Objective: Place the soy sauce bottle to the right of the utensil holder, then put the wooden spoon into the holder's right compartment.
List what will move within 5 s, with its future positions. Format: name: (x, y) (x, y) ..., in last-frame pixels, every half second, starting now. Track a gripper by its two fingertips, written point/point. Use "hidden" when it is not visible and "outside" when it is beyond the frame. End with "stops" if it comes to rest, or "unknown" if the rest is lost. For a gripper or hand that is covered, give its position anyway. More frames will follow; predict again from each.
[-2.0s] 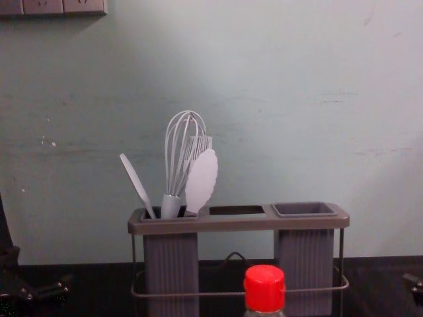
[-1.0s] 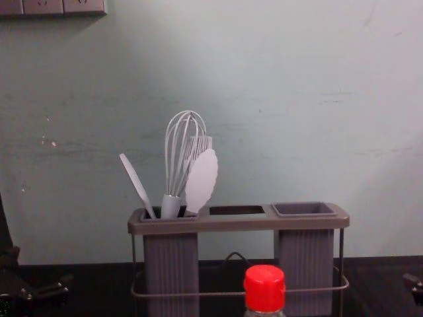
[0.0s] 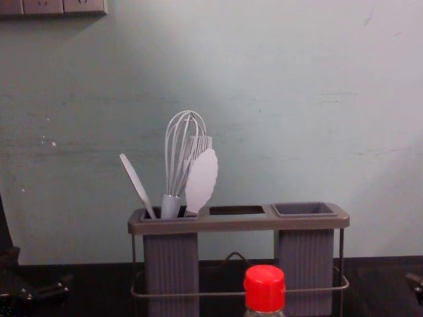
soy sauce bottle with red cap: (264, 293) (264, 293) (264, 293) (264, 293) (264, 293) (264, 293) (264, 293) (264, 293) (265, 293) (269, 289) (292, 274)
robot's right gripper: (412, 282)/outside outside outside (396, 310)/outside outside/(389, 277) (273, 313)/(327, 271) (236, 303)/(289, 264) (220, 305)/(274, 268) (218, 300)/(264, 270) (233, 291)/(254, 277) (247, 248)/(269, 235)

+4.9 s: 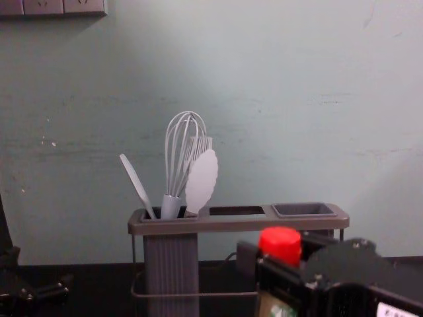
soy sauce bottle with red cap: (278, 276) (346, 268) (369, 267) (393, 266) (402, 265) (392, 266) (383, 267) (379, 269) stops
robot's right gripper: (242, 258)/(263, 245) (305, 232)/(325, 221) (380, 229)/(399, 219) (395, 217)/(414, 208) (383, 215)/(400, 208) (370, 215)/(387, 211) (367, 214)/(383, 211) (361, 208)/(391, 203) (366, 189)/(413, 178) (333, 268)/(387, 244) (310, 308)/(366, 281)

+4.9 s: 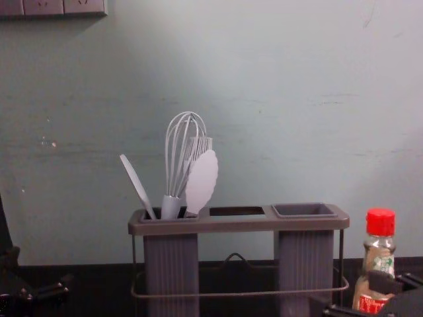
robot's right gripper: (315, 306)/(371, 280) (310, 306)/(365, 279) (302, 314)/(357, 286) outside/(352, 315) outside outside outside outside outside outside outside

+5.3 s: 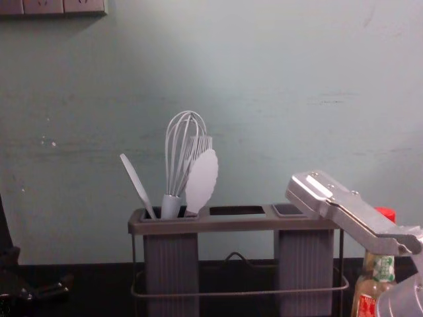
wooden spoon: hidden (303, 314) (334, 288) (370, 242) (386, 202) (389, 193) (389, 189) (373, 168) (335, 130) (297, 92) (291, 93)
robot's right gripper: outside outside outside/(341, 284) (321, 234)/(366, 199) (334, 173)/(386, 136) (334, 169)/(387, 132) (334, 169)/(387, 132) (321, 130)/(373, 96) (273, 77)/(318, 46) (248, 45)/(291, 16) (250, 44)/(295, 19)

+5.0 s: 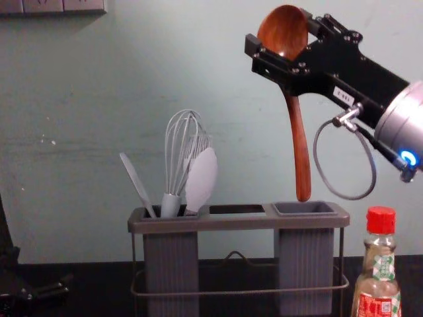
wooden spoon: (291, 93) (294, 125) (296, 155) (295, 177) (293, 194) (290, 219) stops
robot's right gripper: (250, 44)/(295, 19) (256, 72)/(300, 49) (259, 101)/(303, 78) (257, 125)/(300, 101) (257, 136)/(300, 112) (254, 140)/(305, 112) (274, 113)/(326, 85) (325, 88)/(379, 60) (367, 121)/(418, 89) (409, 162)/outside outside

